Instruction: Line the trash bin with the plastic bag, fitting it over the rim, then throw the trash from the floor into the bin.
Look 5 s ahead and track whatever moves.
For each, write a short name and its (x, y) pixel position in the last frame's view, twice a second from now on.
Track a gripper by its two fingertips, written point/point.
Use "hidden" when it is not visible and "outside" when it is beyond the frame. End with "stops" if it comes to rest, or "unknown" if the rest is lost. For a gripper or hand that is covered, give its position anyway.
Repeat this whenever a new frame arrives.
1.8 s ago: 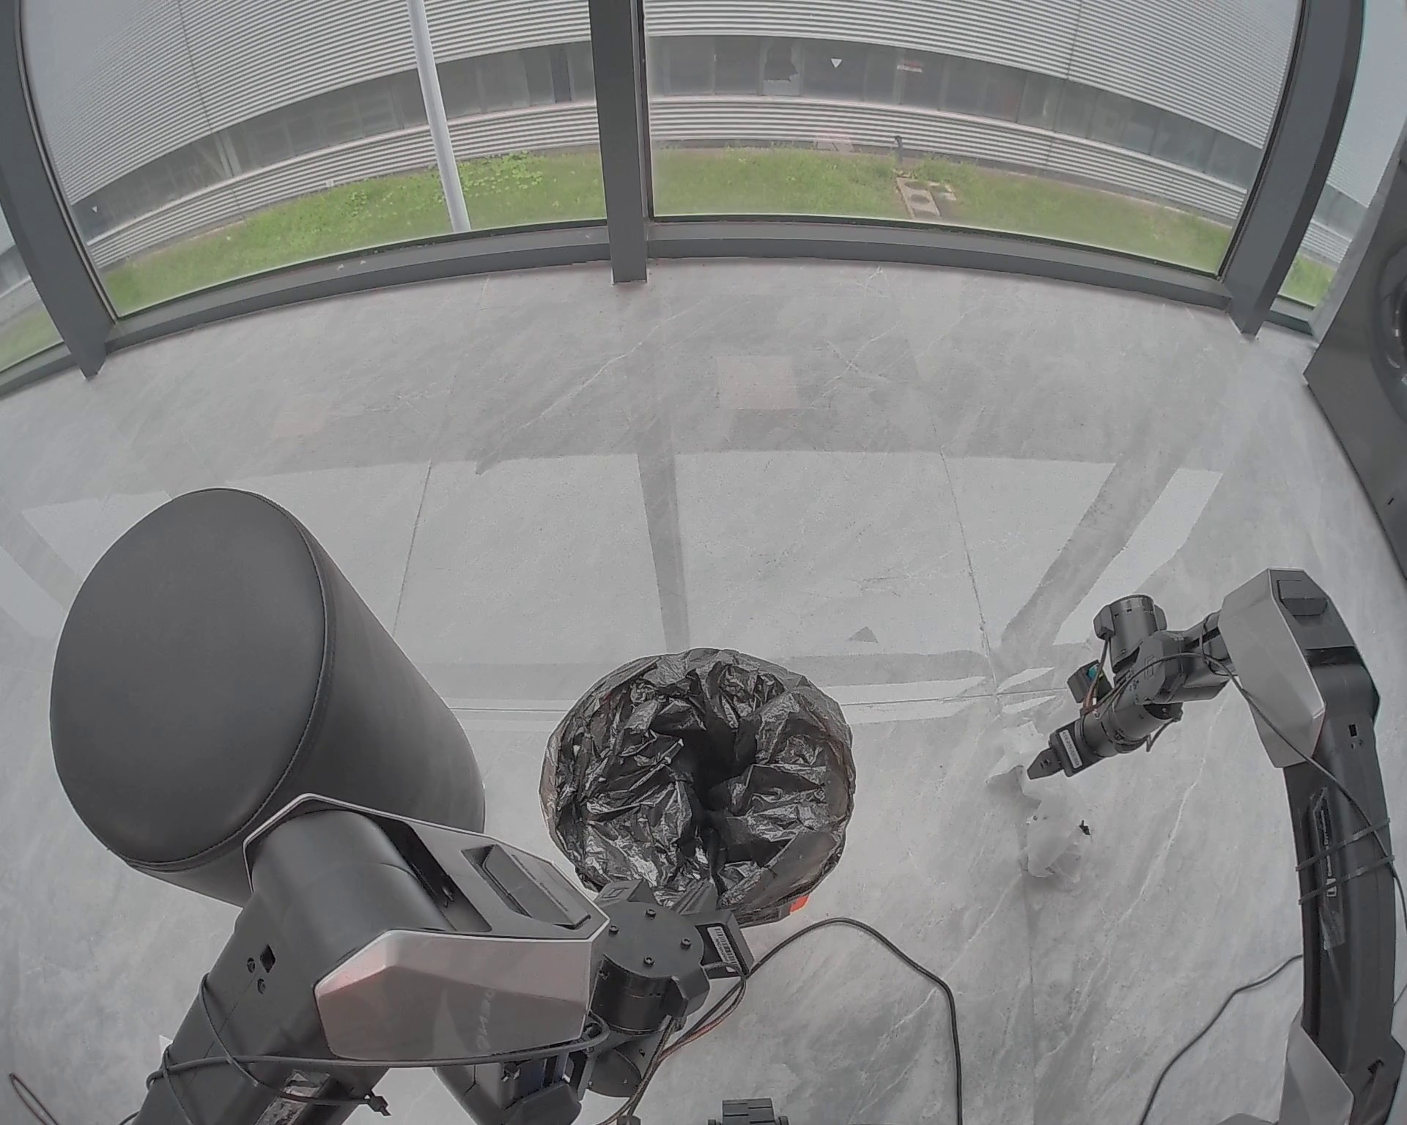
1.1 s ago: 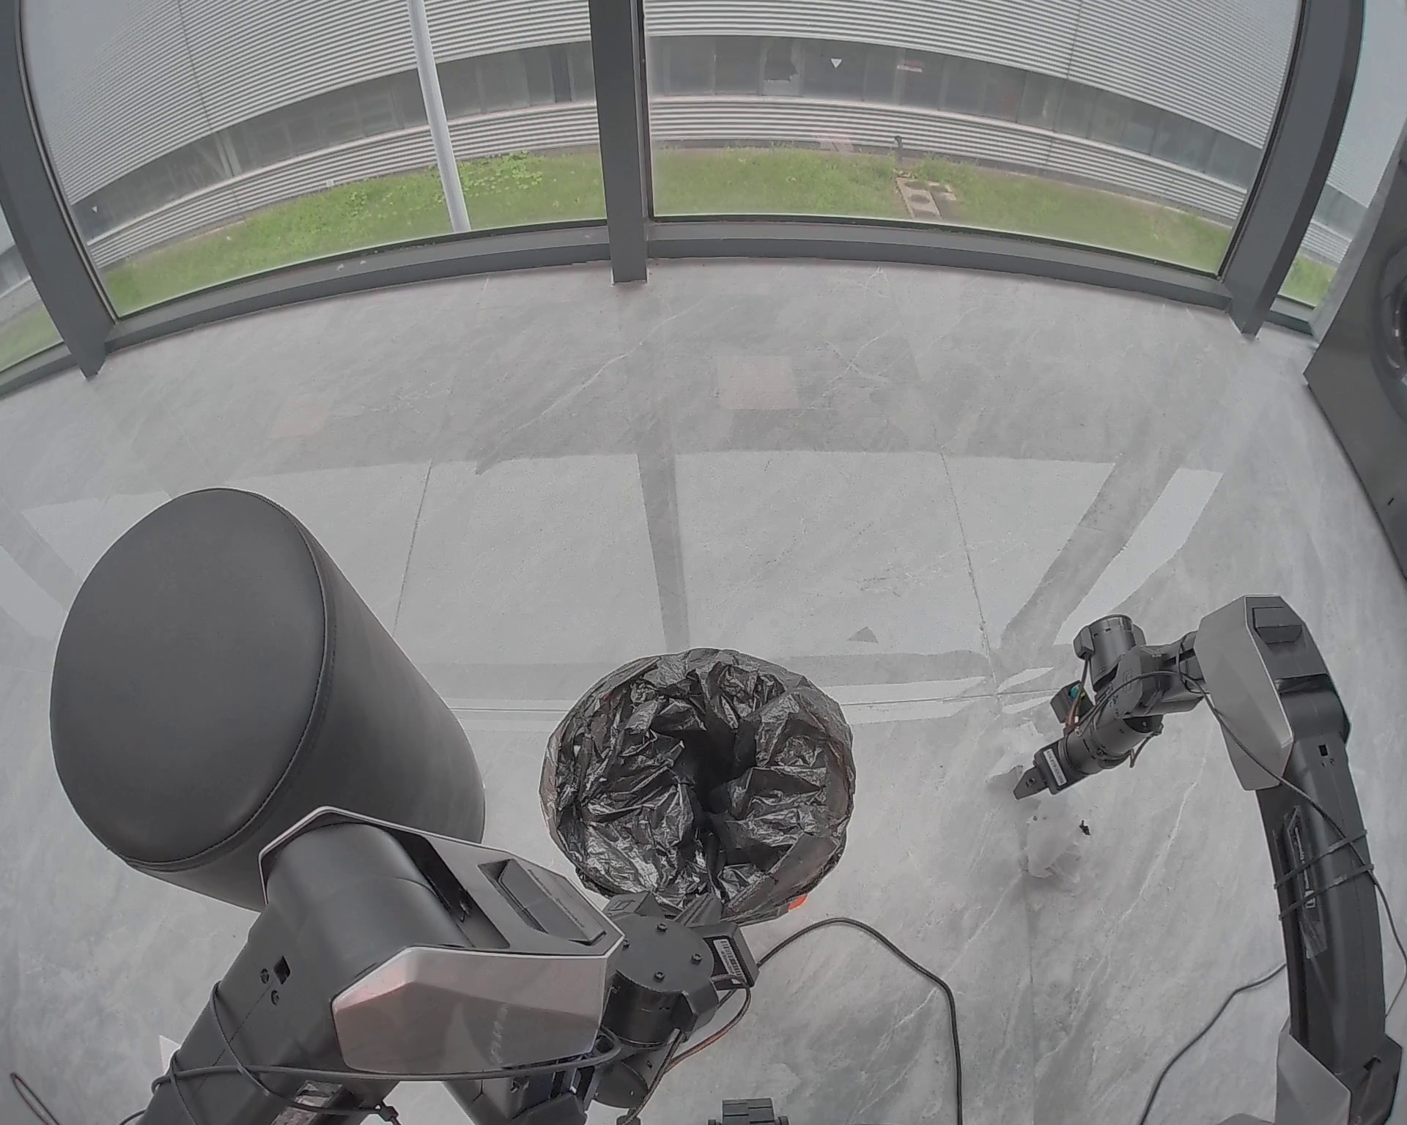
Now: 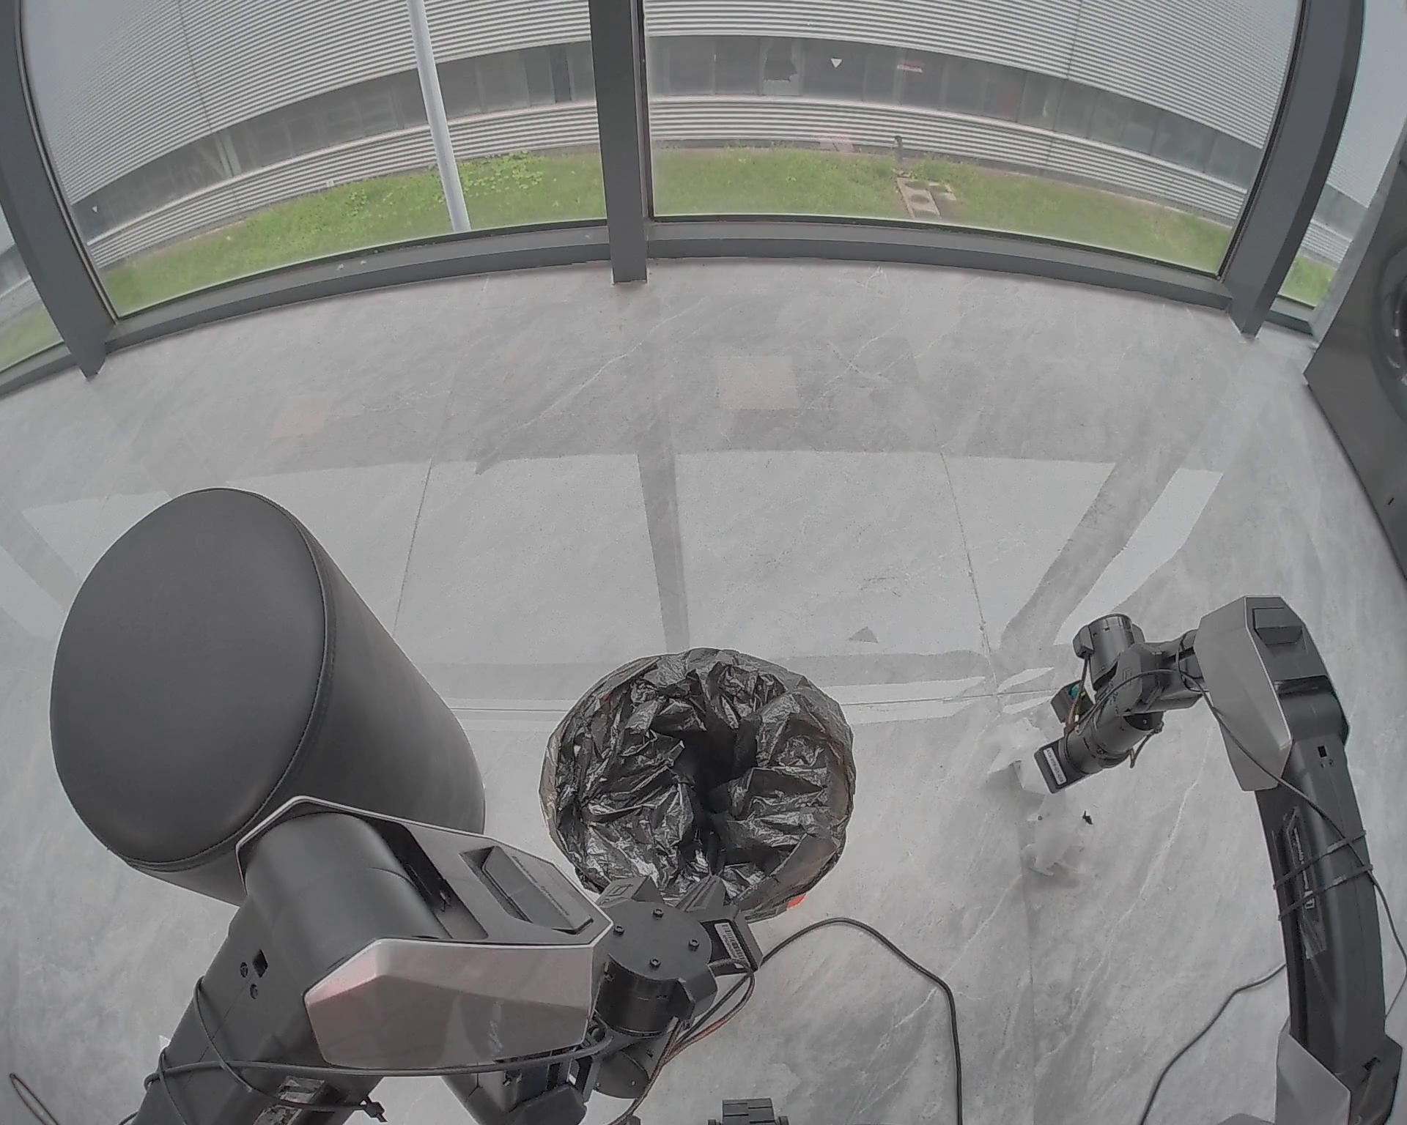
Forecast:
crumpled translucent white plastic: (1038, 795) (1056, 747) (1069, 680) (1000, 631) (835, 659) (671, 688) (624, 711) (654, 722) (685, 737) (694, 757) (701, 776)
robot's left gripper: (716, 882)/(721, 881) (722, 855)/(727, 854) (709, 802)/(713, 801) (649, 726)/(653, 725) (554, 664)/(558, 662) (528, 656)/(532, 653) (513, 659)/(516, 656) (483, 631)/(486, 628) (476, 623)/(480, 620) (476, 635)/(479, 632) (475, 643)/(479, 640)
robot's right gripper: (1054, 773)/(1056, 772) (1071, 712)/(1074, 711) (1102, 658)/(1104, 656) (1036, 581)/(1040, 578) (834, 564)/(838, 560) (681, 646)/(685, 642) (632, 676)/(637, 672) (669, 687)/(673, 684) (698, 739)/(701, 736) (717, 806)/(721, 803) (712, 804)/(715, 802)

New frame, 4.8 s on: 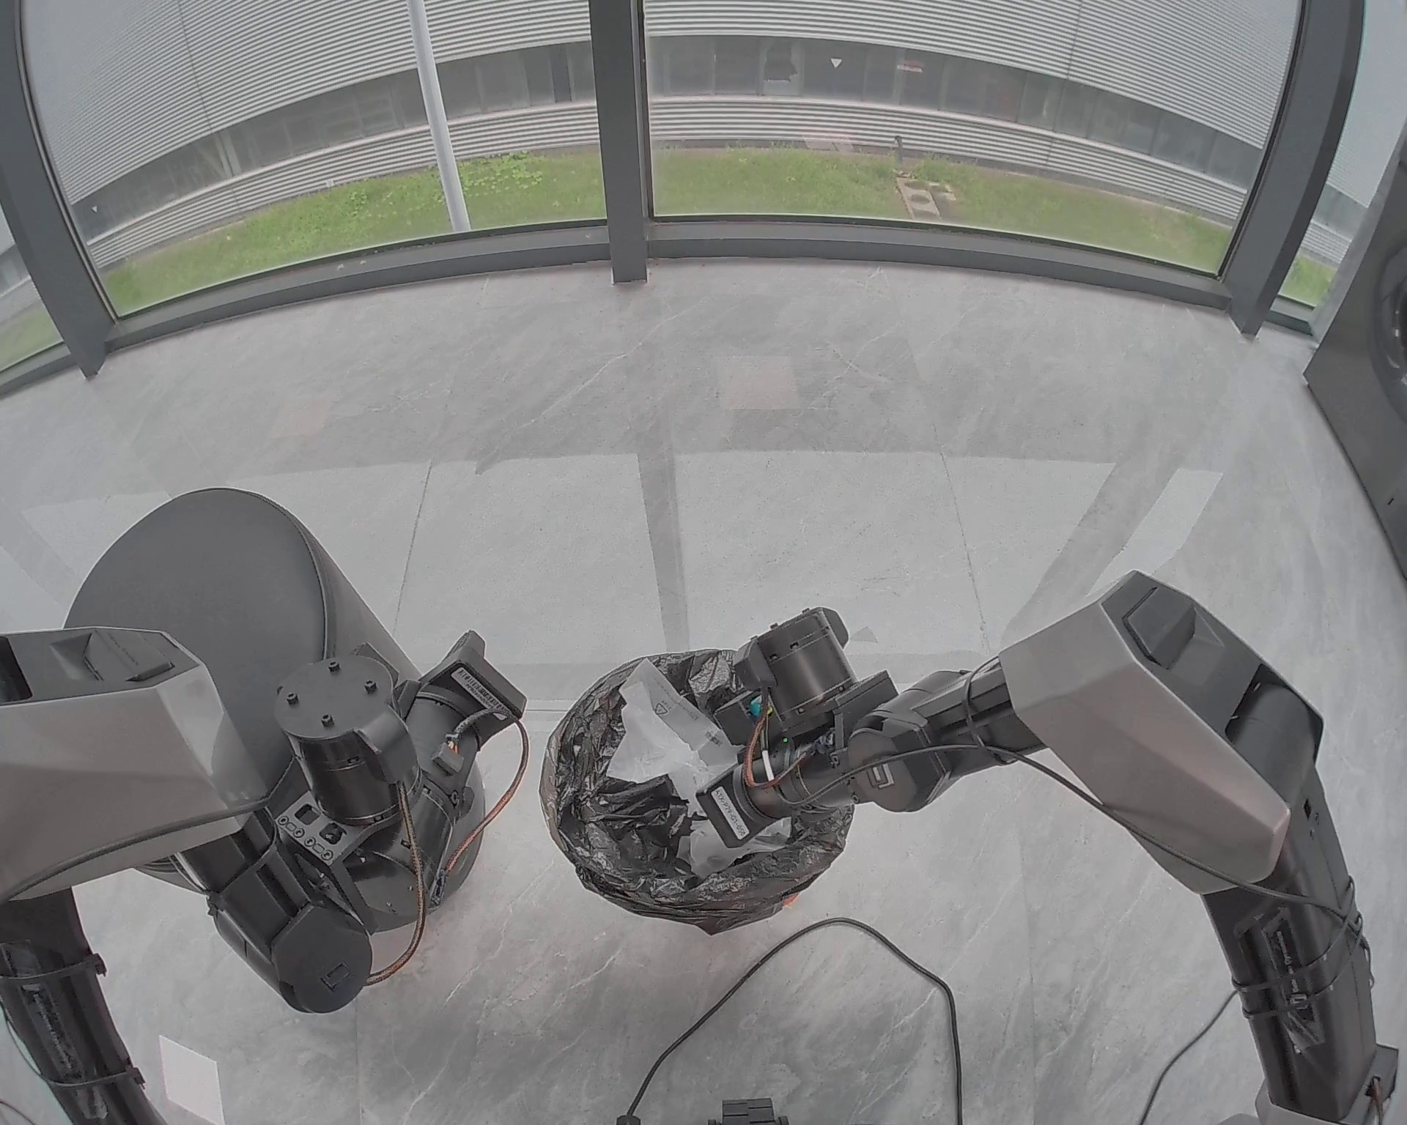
robot's left gripper: (476, 640)/(479, 637) (475, 645)/(478, 643) (475, 645)/(478, 643) (477, 645)/(481, 643) (476, 644)/(480, 642) (477, 644)/(480, 642) (475, 642)/(478, 640) (478, 644)/(481, 642) (485, 652)/(489, 649) (481, 661)/(485, 659) (361, 692)/(365, 692)
robot's right gripper: (712, 788)/(715, 786) (716, 819)/(719, 816) (718, 815)/(722, 813) (689, 800)/(744, 765) (670, 775)/(753, 720) (645, 753)/(731, 697) (661, 810)/(741, 756) (654, 773)/(738, 718) (680, 648)/(777, 596) (963, 440)/(1057, 427) (1237, 431)/(1320, 455)

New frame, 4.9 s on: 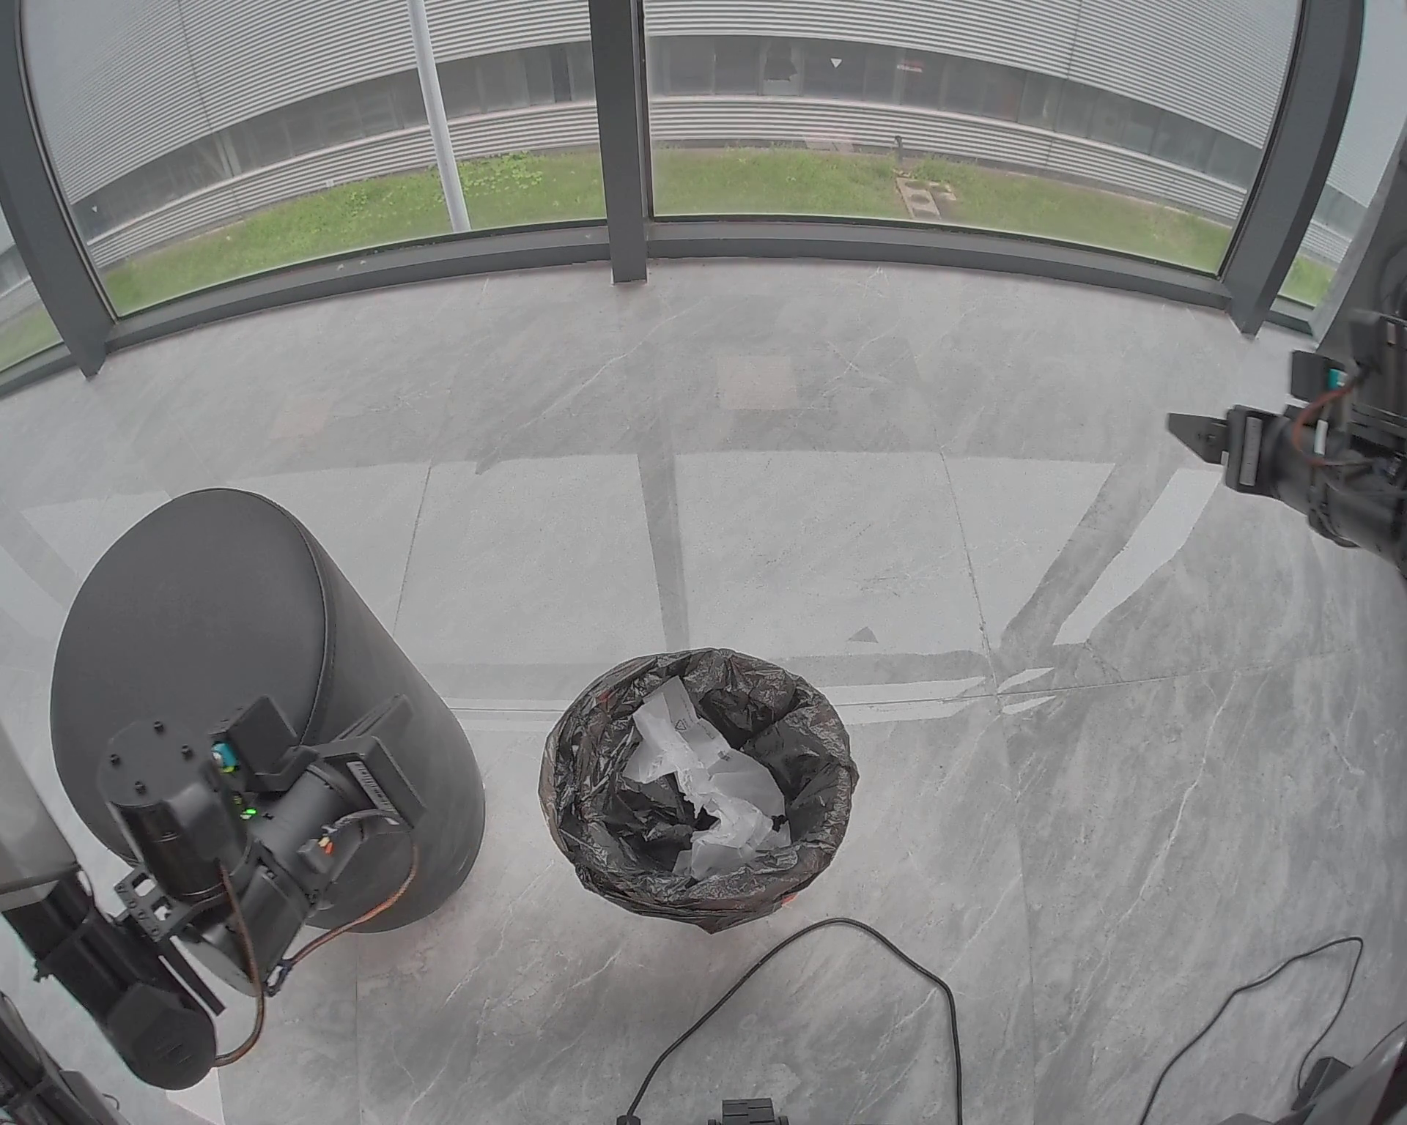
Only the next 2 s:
robot's left gripper: (404, 704)/(408, 703) (135, 634)/(138, 633) (150, 864)/(153, 867) (197, 1018)/(201, 1022) (75, 952)/(79, 953)
robot's right gripper: (1183, 417)/(1270, 435) (1382, 593)/outside (1360, 828)/outside (1331, 932)/(1406, 871) (1328, 943)/(1405, 887)

